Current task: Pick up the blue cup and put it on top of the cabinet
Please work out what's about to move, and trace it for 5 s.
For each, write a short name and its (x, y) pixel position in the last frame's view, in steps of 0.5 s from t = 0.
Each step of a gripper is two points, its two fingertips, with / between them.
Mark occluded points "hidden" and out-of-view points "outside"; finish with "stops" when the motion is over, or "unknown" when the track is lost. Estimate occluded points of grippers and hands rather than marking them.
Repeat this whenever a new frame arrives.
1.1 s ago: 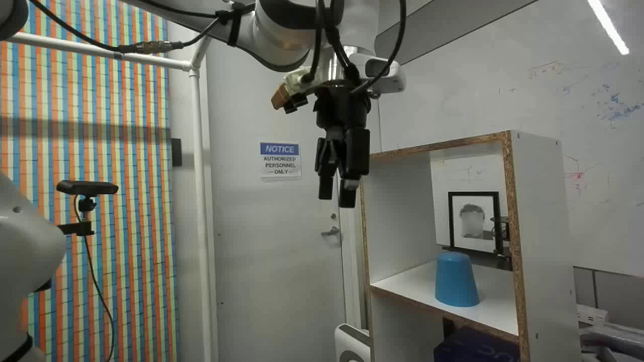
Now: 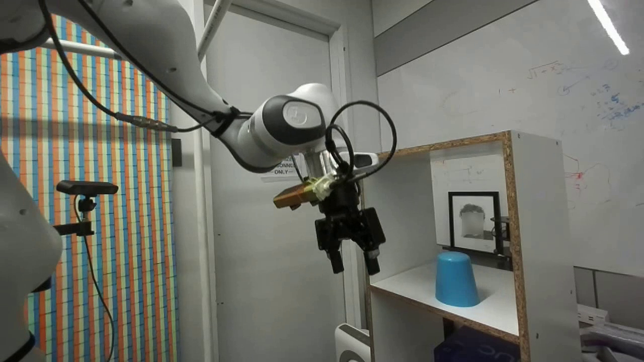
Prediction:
blue cup: (456, 280) (456, 280) (456, 280) (456, 280) (456, 280) (455, 279) (449, 277) (423, 276) (395, 263) (370, 199) (365, 146)
gripper: (375, 273)/(341, 273) (383, 293)/(349, 296) (403, 284)/(370, 278) (458, 233)/(419, 226) (459, 259)/(423, 244) (469, 281)/(432, 264) (465, 276)/(437, 266) (435, 281)/(411, 268) (415, 269)/(396, 256) (393, 213)/(373, 205) (367, 120)/(351, 122)

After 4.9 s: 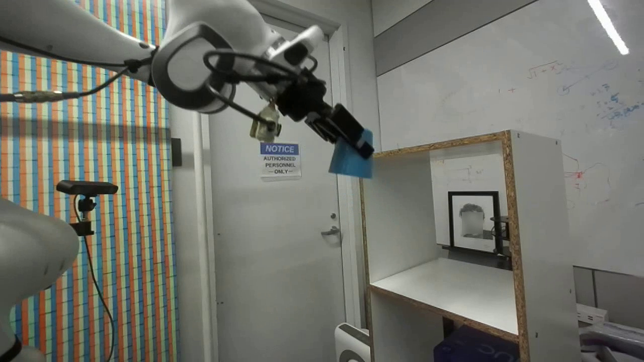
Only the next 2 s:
blue cup: (352, 153) (398, 127) (445, 102) (462, 116) (457, 123)
gripper: (370, 155)/(353, 153) (395, 60)/(378, 67) (464, 95)/(441, 98) (485, 96)/(458, 101) (481, 123)/(451, 125)

